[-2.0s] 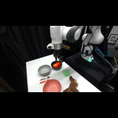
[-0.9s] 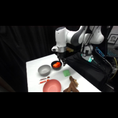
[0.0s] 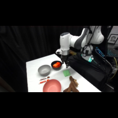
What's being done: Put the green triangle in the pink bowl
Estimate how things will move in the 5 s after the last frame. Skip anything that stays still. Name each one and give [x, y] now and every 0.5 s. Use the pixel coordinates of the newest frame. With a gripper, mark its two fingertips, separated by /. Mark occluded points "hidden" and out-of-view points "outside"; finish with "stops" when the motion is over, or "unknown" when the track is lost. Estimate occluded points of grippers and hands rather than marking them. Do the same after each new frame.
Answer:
green triangle block: [67, 73] [67, 73] [67, 73] [67, 73] [66, 73] [66, 74] [66, 74] [66, 72] [66, 68] [66, 64] [65, 61]
black robot gripper: [63, 64]/[67, 68] [64, 65]/[68, 70] [64, 67]/[68, 72] [65, 69]/[68, 74] [65, 71]/[68, 75] [66, 72]/[67, 74] [66, 72]/[66, 74] [65, 71]/[66, 72] [66, 67]/[66, 69] [66, 63]/[67, 65] [65, 61]/[66, 62]

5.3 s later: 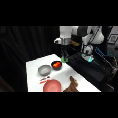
green triangle block: [65, 60] [62, 60] [56, 64] [53, 68] [51, 74] [51, 80] [52, 84] [53, 88] [53, 89] stops
black robot gripper: [64, 59]/[65, 61] [62, 60]/[62, 62] [56, 63]/[57, 65] [52, 67]/[53, 69] [50, 73]/[52, 76] [51, 79]/[52, 81] [52, 84]/[53, 87] [52, 88]/[54, 91] [52, 88]/[54, 93] [51, 85]/[53, 90] [50, 82]/[52, 88]

